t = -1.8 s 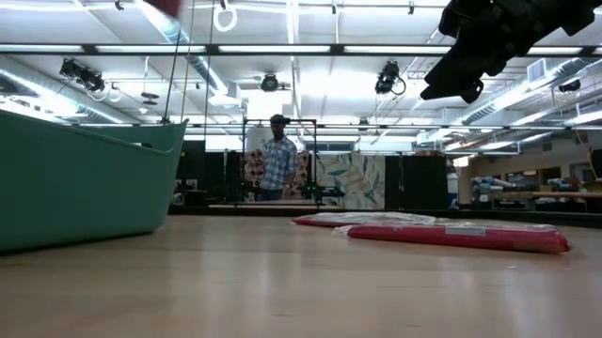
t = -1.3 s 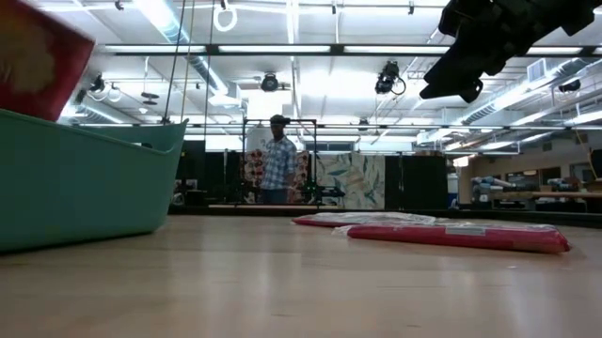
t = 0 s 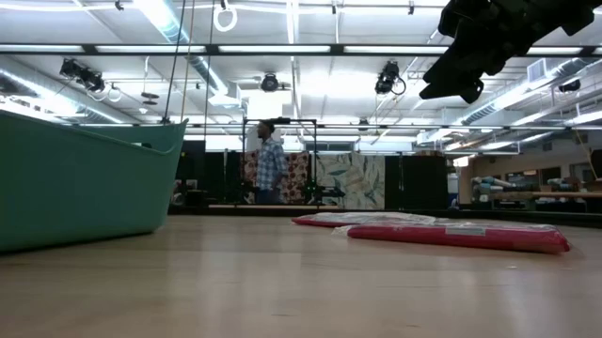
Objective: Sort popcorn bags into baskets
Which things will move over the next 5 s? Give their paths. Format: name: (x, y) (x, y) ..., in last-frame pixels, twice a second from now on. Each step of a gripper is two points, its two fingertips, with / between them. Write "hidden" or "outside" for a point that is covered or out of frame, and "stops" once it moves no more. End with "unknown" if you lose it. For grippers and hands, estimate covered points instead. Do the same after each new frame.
red popcorn bag: (346, 221) (346, 221) (346, 221) (346, 221) (346, 221) (346, 221) (346, 221) (346, 221) (342, 221) (340, 193) (339, 166)
robot's left gripper: outside outside (344, 66)/(357, 43) (340, 110)/(354, 93) (349, 130)/(361, 117) (344, 137)/(353, 130) (334, 157)/(337, 159) (323, 202)/(315, 209) (315, 219)/(305, 226) (308, 225)/(307, 225) (311, 170)/(311, 170)
robot's right gripper: (424, 81)/(422, 96) (430, 72)/(427, 93) (434, 82)/(432, 102) (442, 79)/(439, 103) (458, 90)/(455, 114) (461, 94)/(459, 117) (454, 98)/(453, 119) (450, 98)/(451, 119) stops

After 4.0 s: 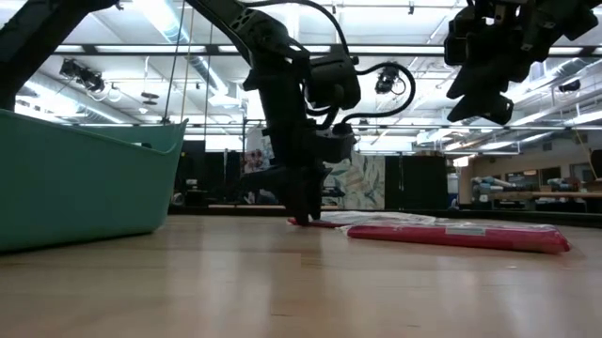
red popcorn bag: (342, 221) (340, 193) (339, 166) (337, 139) (313, 90) (248, 38) (160, 0) (66, 23) (20, 71) hidden hidden
robot's left gripper: (315, 219)/(305, 226) (308, 225)/(307, 225) (311, 170)/(311, 170) (310, 114)/(310, 114) (287, 64)/(287, 64) outside outside outside outside outside outside
robot's right gripper: (449, 97)/(450, 119) (448, 96)/(449, 118) (448, 96)/(448, 117) (446, 95)/(446, 116) (445, 94)/(444, 114) (445, 92)/(444, 113) (443, 93)/(442, 113) (440, 94)/(438, 113) stops

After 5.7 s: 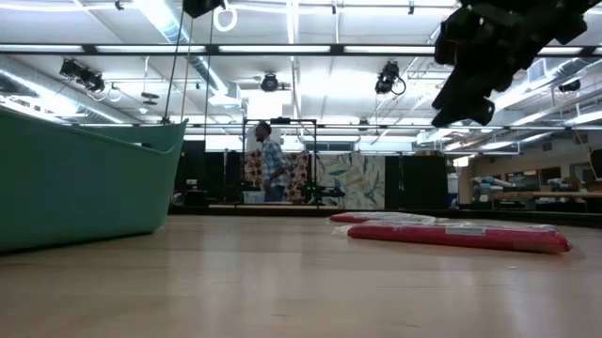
red popcorn bag: (383, 219) (383, 219) (383, 219) (383, 219) (381, 218) (383, 207) (382, 177) (376, 119) (372, 63) (364, 37) (353, 31)
robot's left gripper: (290, 2)/outside (294, 22)/(304, 0) (271, 29)/(279, 6) (260, 32)/(267, 9) (260, 32)/(267, 8) (257, 27)/(264, 2) (260, 30)/(266, 6) (270, 46)/(285, 22) (303, 42)/(327, 7) (320, 40)/(342, 2) (337, 21)/(342, 11)
robot's right gripper: (433, 108)/(434, 124) (411, 167)/(416, 173) (409, 194)/(418, 201) (395, 211)/(407, 219) (400, 219)/(408, 224) (401, 217)/(401, 217) (401, 172)/(401, 173) (396, 123)/(396, 123) (401, 69)/(401, 70) (380, 38)/(380, 39) (372, 38)/(372, 40)

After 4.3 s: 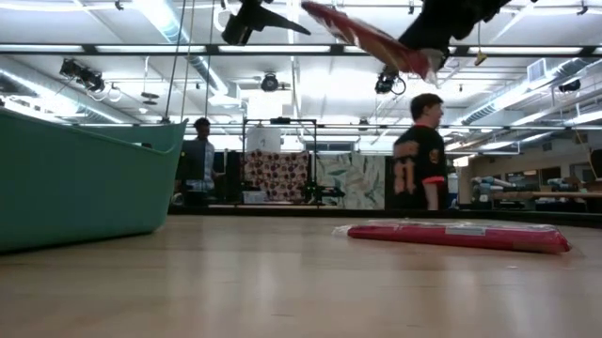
red popcorn bag: (369, 39) (358, 33) (347, 27) (189, 13) (42, 12) (22, 12) (17, 51) (20, 102) (21, 113) stops
robot's left gripper: (314, 35)/outside (332, 30)/(346, 3) (336, 18)/(339, 12) outside outside outside outside (46, 50)/(27, 17) (180, 15)/outside (240, 5)/outside outside
robot's right gripper: (395, 52)/(395, 53) (372, 41)/(372, 42) (383, 30)/(380, 42) (399, 22)/(395, 37) (399, 34)/(396, 47) (399, 36)/(397, 50) (397, 34)/(394, 47) (393, 29)/(390, 43) (393, 29)/(390, 42) (396, 67)/(392, 82) (447, 153)/(442, 163)

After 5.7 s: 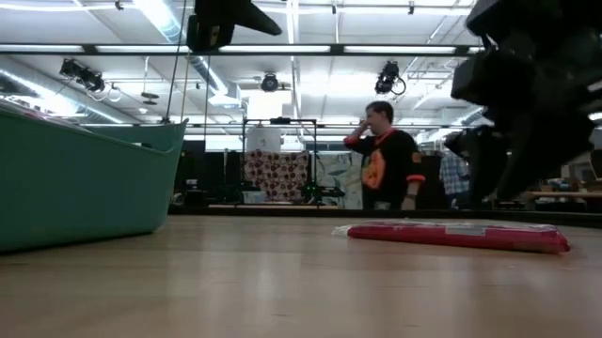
red popcorn bag: (456, 236) (384, 237) (380, 237) (377, 237) (376, 237) (376, 237) (376, 237) (376, 237) (377, 235) (371, 215) (357, 169)
robot's left gripper: (283, 36)/(294, 6) (283, 23)/outside (294, 63)/(308, 34) (322, 62)/(337, 35) (318, 78)/(324, 63) (305, 104)/(293, 102) (304, 142)/(292, 145) (303, 208)/(289, 224) (301, 226)/(287, 242) (286, 234)/(285, 234) (281, 163)/(281, 163)
robot's right gripper: (493, 194)/(469, 198) (407, 211)/(389, 211) (409, 136)/(394, 139) (492, 100)/(472, 110) (489, 105)/(471, 115) (497, 98)/(478, 110) (493, 96)/(474, 108) (478, 92)/(463, 103) (471, 79)/(456, 94) stops

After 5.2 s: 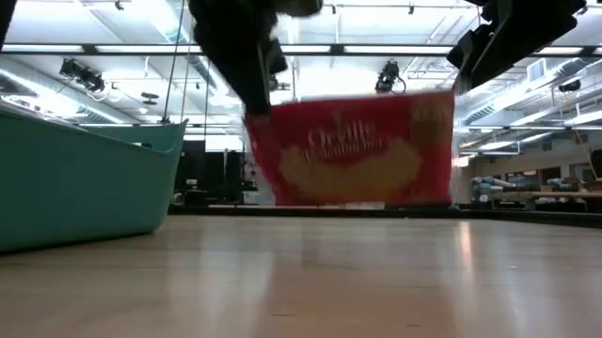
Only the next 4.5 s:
red popcorn bag: (21, 113) (21, 113) (21, 113) (21, 113) (38, 112) (43, 113) stops
red popcorn bag: (351, 150) (307, 54) (183, 0) (50, 17) (29, 62) (16, 85) (9, 91) stops
robot's left gripper: (272, 125)/(271, 125) (240, 32)/(240, 32) outside outside outside outside (142, 7)/outside (205, 43)/(206, 42) (218, 63)/(218, 62) (184, 77)/(184, 76)
robot's right gripper: (473, 81)/(456, 94) (458, 86)/(444, 96) (448, 91)/(437, 99) (446, 93)/(435, 100) (442, 95)/(431, 102) (445, 94)/(434, 102) (436, 62)/(427, 78) (427, 26)/(422, 43) (444, 18)/(441, 35) (460, 60)/(460, 76)

